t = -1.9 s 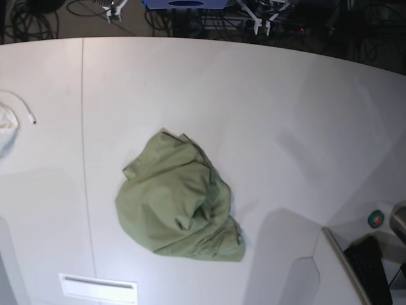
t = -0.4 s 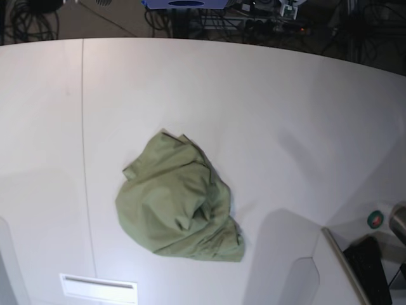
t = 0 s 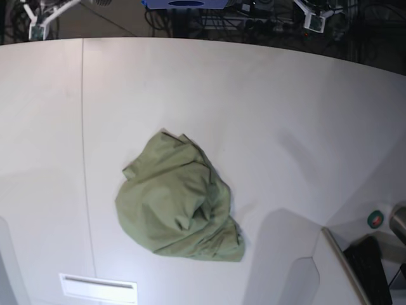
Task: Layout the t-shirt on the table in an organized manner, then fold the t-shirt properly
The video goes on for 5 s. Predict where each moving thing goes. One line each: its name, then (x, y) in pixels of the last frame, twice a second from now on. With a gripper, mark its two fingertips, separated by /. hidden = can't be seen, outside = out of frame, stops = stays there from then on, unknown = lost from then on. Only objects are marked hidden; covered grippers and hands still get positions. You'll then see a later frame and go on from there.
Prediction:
green t-shirt: (179, 202) (179, 202) (179, 202) (179, 202) (179, 202) (179, 202) (179, 202) (179, 202) (179, 202) (180, 205) (161, 201)
robot's left gripper: (299, 31)/(298, 31) (296, 85)/(296, 85) (279, 81)/(279, 81) (282, 89)/(282, 89) (328, 100)/(328, 100) (335, 94)/(319, 104) (327, 96)/(308, 107) (330, 97)/(312, 108) (331, 101)/(311, 111) (291, 138)/(266, 140) (214, 165)/(204, 162)
robot's right gripper: (51, 20)/(51, 20) outside outside (59, 169)/(59, 169) (113, 177)/(99, 185) (148, 166)/(130, 175) (155, 150)/(138, 164) (193, 148)/(177, 164) (180, 152)/(180, 152) (114, 194)/(113, 195) (52, 201)/(51, 201)

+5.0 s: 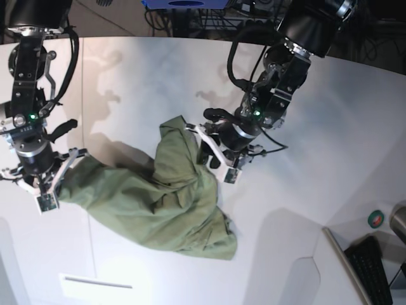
green t-shirt: (161, 201) (161, 201) (161, 201) (160, 199) (163, 185) (166, 213) (178, 260) (195, 236) (205, 202) (206, 196) (206, 196)
robot's left gripper: (214, 165)/(204, 162) (203, 197)/(174, 185) (191, 185)/(164, 173) (174, 179)/(173, 179) (208, 186)/(207, 186) (256, 181)/(255, 181) outside (216, 204)/(215, 204) (234, 105)/(233, 105) (232, 123)/(231, 123) (233, 111)/(232, 111)
robot's right gripper: (52, 201)/(51, 201) (55, 199)/(54, 199) (55, 199)/(54, 199) (57, 190)/(56, 190) (79, 159)/(78, 159) (101, 137)/(100, 137) outside (78, 173)/(78, 173) (22, 147)/(22, 147) (8, 158)/(7, 158) outside

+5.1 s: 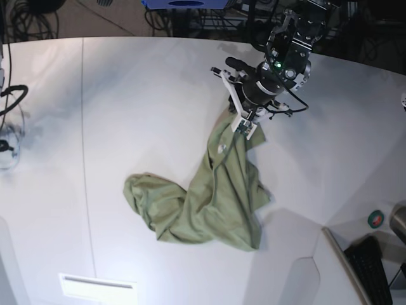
green t-shirt: (206, 196) (206, 196) (206, 196) (206, 196) (206, 196) (208, 194) (213, 191) (217, 187) (211, 177) (202, 165) (195, 156)
robot's left gripper: (233, 111)/(232, 110) (236, 111)/(235, 110) (253, 132)/(252, 131) (247, 128)/(246, 127) (247, 121)/(246, 120) (247, 122)/(246, 121) (278, 119)/(277, 119) (280, 121)/(279, 121) (310, 202)/(309, 202) (306, 161)/(305, 160) (299, 105)/(298, 105)
robot's right gripper: outside outside outside outside (28, 159)/(28, 159) (123, 173)/(100, 188) (164, 210)/(140, 219) (152, 188)/(148, 189) (86, 219)/(85, 219) (68, 146)/(53, 151) (162, 186)/(148, 200)

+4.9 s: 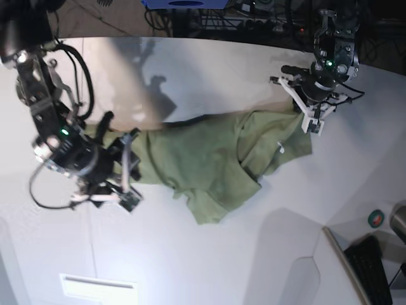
green t-shirt: (195, 156) (194, 153) (193, 149) (193, 148) (178, 144) (166, 141) (166, 141) (165, 144) (165, 158) (163, 137) (162, 124)
robot's left gripper: (299, 111)/(298, 110) (298, 103)/(297, 103) (274, 89)/(273, 88) (275, 89)/(274, 89) (277, 92)/(276, 92) (271, 95)/(270, 95) (271, 93)/(270, 93) (274, 100)/(273, 99) (276, 152)/(274, 152) (271, 108)/(270, 107) (269, 109)/(268, 108)
robot's right gripper: (138, 180)/(123, 195) (204, 184)/(191, 199) (245, 184)/(233, 205) (203, 186)/(185, 200) (146, 178)/(128, 187) (245, 179)/(227, 203) (217, 161)/(202, 184) (216, 179)/(216, 180) (130, 196)/(129, 196) (141, 84)/(140, 85) (127, 124)/(104, 128)

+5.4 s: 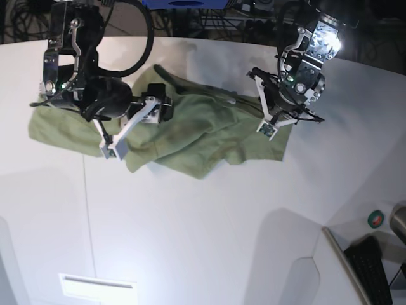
green t-shirt: (162, 124) (157, 126) (154, 127) (152, 128) (151, 128) (148, 128) (147, 128) (147, 131) (149, 160) (141, 246) (139, 238)
robot's left gripper: (276, 109)/(268, 104) (270, 115)/(250, 102) (279, 133)/(255, 123) (276, 119)/(266, 130) (277, 88)/(271, 101) (288, 120)/(264, 117) (278, 107)/(254, 83) (254, 94)/(252, 92) (281, 161)/(280, 160) outside outside
robot's right gripper: (166, 120)/(140, 117) (161, 120)/(139, 109) (140, 115)/(139, 115) (139, 112)/(139, 112) (135, 112)/(134, 112) (128, 113)/(127, 113) (128, 113)/(127, 113) (128, 113)/(127, 113) (114, 168)/(113, 168) outside outside

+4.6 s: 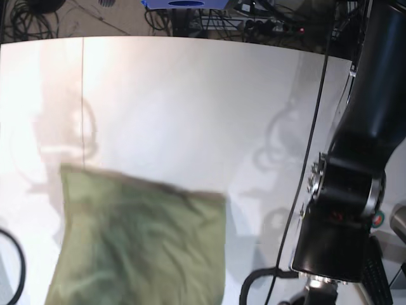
green t-shirt: (140, 264) (139, 232) (136, 201) (132, 182) (129, 178) (129, 176) (129, 175) (103, 164) (81, 169) (88, 165) (95, 161)
robot's left gripper: outside outside (229, 119)/(228, 118) (223, 120)/(219, 115) (216, 169)/(186, 138) (180, 217)/(180, 217) (189, 181)/(189, 181) (179, 146)/(179, 146) (181, 198)/(181, 198) (200, 169)/(200, 169) (201, 168)/(201, 168)
robot's right gripper: outside (11, 279)/(11, 278) (52, 151)/(51, 151) (43, 131)/(36, 128) (12, 142)/outside (84, 132)/(84, 132) (103, 129)/(103, 129) (39, 132)/(39, 132) (74, 127)/(74, 127) (51, 133)/(51, 133) (52, 127)/(51, 127)

